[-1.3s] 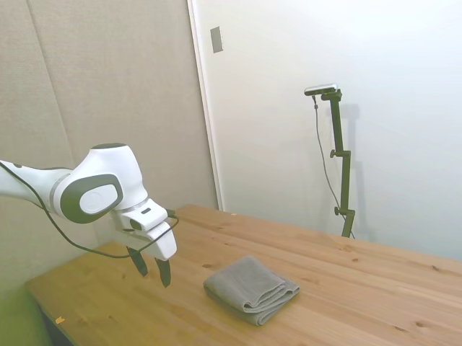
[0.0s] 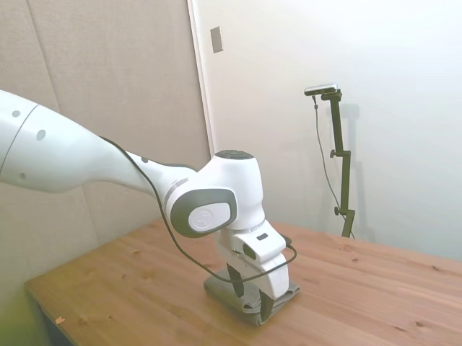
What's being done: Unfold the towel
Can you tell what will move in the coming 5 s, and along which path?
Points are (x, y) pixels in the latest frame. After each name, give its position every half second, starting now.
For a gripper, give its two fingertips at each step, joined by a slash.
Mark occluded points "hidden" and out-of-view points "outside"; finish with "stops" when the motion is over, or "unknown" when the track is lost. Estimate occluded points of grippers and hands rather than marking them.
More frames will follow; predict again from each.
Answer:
gray towel: (251, 289) (251, 289) (251, 289) (251, 289) (251, 289) (251, 289) (251, 290) (248, 282) (243, 276) (236, 275) (236, 279)
gripper: (264, 316)/(240, 295) (254, 309)/(230, 286) (252, 310)/(228, 286) (253, 316)/(230, 290) (254, 317)/(231, 291) (252, 315)/(232, 294) (248, 307)/(238, 296) (243, 267)/(243, 266) (212, 225)/(212, 225) (191, 232)/(191, 232) (191, 235)/(181, 233)

